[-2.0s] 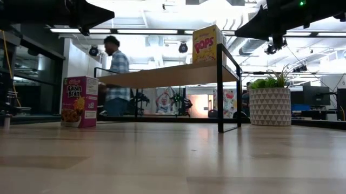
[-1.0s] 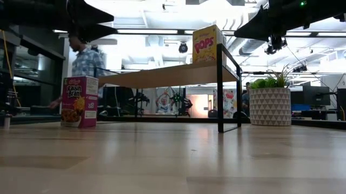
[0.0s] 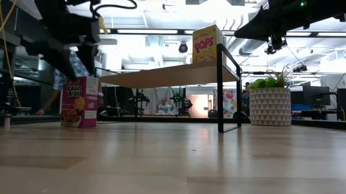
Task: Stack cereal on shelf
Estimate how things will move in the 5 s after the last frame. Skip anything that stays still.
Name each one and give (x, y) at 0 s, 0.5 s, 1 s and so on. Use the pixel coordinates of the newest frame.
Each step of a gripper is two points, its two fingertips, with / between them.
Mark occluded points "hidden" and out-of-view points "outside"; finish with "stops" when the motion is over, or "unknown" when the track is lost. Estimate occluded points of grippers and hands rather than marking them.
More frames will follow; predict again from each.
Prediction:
purple Raisin Bran cereal box: (79, 101) (79, 101) (78, 100) (85, 60) (126, 29) (162, 46) (174, 51) (174, 52) (173, 52) (174, 53) (175, 55)
robot's left gripper: (94, 74)/(77, 82) (89, 85)/(71, 92) (85, 87)/(71, 91) (82, 64)/(72, 62) (130, 8)/(126, 6) (163, 39)/(158, 39) (175, 43)/(171, 46) (173, 46)/(169, 48) (172, 47)/(169, 48) (174, 45)/(169, 47) (177, 42)/(172, 46)

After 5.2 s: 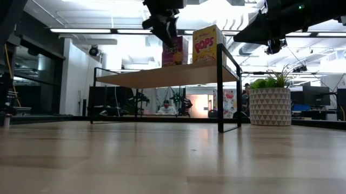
robot's left gripper: (176, 42)/(171, 47) (175, 36)/(170, 42) (157, 2)/(158, 3) (140, 6)/outside outside stops
robot's right gripper: (233, 39)/(233, 39) (234, 39)/(234, 39) (234, 40)/(234, 40) (234, 40)/(234, 40) (234, 40)/(234, 40) (233, 38)/(233, 38) outside/(228, 11) outside outside outside outside

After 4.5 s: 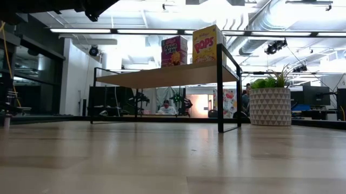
purple Raisin Bran cereal box: hidden hidden hidden hidden hidden hidden (264, 5) (217, 14) (179, 24) (173, 33) (167, 43)
robot's right gripper: outside outside outside outside outside outside outside outside (181, 15)/(186, 18) (176, 31)/(181, 33) (170, 33)/(176, 35)

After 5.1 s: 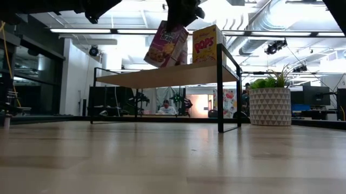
yellow Pops cereal box: (207, 46) (207, 46) (207, 46) (207, 46) (207, 46) (203, 47) (200, 47) stops
robot's left gripper: outside outside outside (122, 0)/outside (122, 0)/outside (122, 0)/outside (122, 0)/outside (124, 15)/(123, 5) (136, 45)/(137, 44) stops
robot's right gripper: (169, 32)/(175, 35) (166, 31)/(176, 35) (160, 24)/(169, 27) outside/(190, 1) (193, 40)/(193, 40) (178, 46)/(178, 46) (173, 42)/(173, 42) (197, 12)/(197, 12) (220, 28)/(220, 28) (223, 50)/(223, 50) (211, 61)/(211, 61)

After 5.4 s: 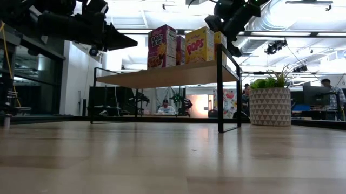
yellow Pops cereal box: (200, 47) (198, 46) (197, 46) (198, 47) (197, 46) (194, 44) (174, 66) (132, 113) (114, 121) (109, 122) (109, 122)
yellow Pops cereal box: (213, 52) (212, 50) (211, 50) (212, 51) (211, 50) (209, 48) (206, 49) (198, 54) stops
robot's left gripper: (138, 44)/(138, 44) (138, 42)/(138, 42) (138, 41)/(138, 41) (138, 41)/(138, 41) (138, 42)/(138, 42) (138, 42)/(138, 42) (138, 41)/(138, 41) (138, 41)/(138, 41) (138, 40)/(138, 40) (135, 31)/(135, 31) (163, 47)/(163, 47)
robot's right gripper: (208, 59)/(208, 59) (204, 55)/(204, 55) (202, 54)/(202, 54) (211, 62)/(211, 62) (207, 65)/(207, 65) (205, 62)/(205, 62) (205, 62)/(205, 62) (206, 64)/(206, 64) (205, 65)/(205, 65) (208, 64)/(208, 64) (210, 64)/(210, 64)

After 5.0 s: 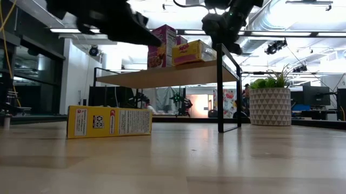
yellow Pops cereal box: (197, 54) (197, 54) (189, 53) (189, 53) (189, 53) (189, 53) (191, 49) (191, 37) (185, 33) (184, 37) (184, 38)
robot's left gripper: (161, 45)/(161, 45) (177, 58)/(177, 58) (172, 65)/(172, 65) (174, 65)/(174, 65) (171, 76)/(171, 76) (178, 69)/(178, 69) (180, 60)/(180, 60) (177, 35)/(177, 35) (175, 28)/(175, 28) stops
robot's right gripper: (210, 64)/(210, 64) (210, 63)/(210, 63) (210, 60)/(210, 60) (207, 61)/(207, 61) (207, 61)/(207, 61) (207, 61)/(207, 61) (209, 69)/(209, 69) (204, 65)/(204, 65) (197, 60)/(197, 60) stops

